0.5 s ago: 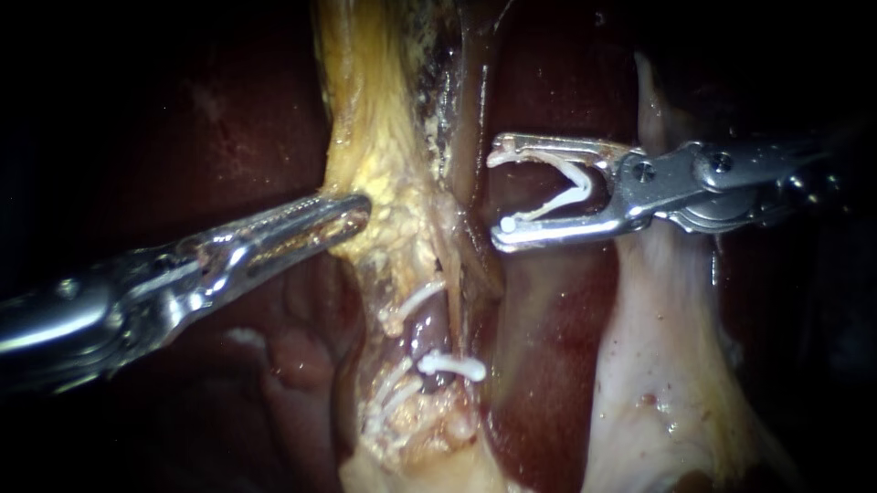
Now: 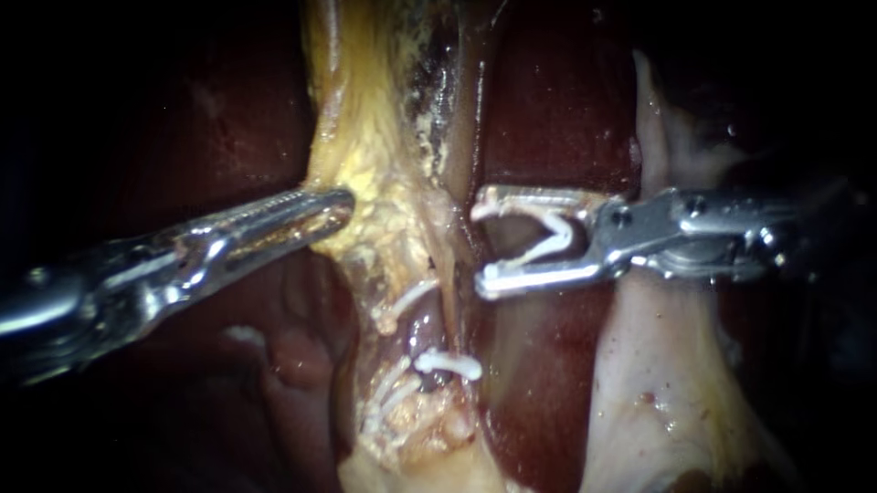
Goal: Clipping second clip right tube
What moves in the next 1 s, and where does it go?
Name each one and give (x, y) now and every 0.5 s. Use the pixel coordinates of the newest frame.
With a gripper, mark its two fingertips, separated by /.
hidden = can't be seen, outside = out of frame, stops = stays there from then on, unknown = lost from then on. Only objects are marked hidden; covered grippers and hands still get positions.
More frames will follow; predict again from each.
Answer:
white surgical clip: (528, 238) (476, 338) (451, 340)
yellow gallbladder with ducts: (386, 185) (363, 178) (364, 180)
left gripper: (352, 197)/(351, 211) (312, 189)/(311, 204) (315, 194)/(314, 208)
right gripper: (477, 200)/(480, 286) (437, 312)/(422, 377) (416, 319)/(411, 374)

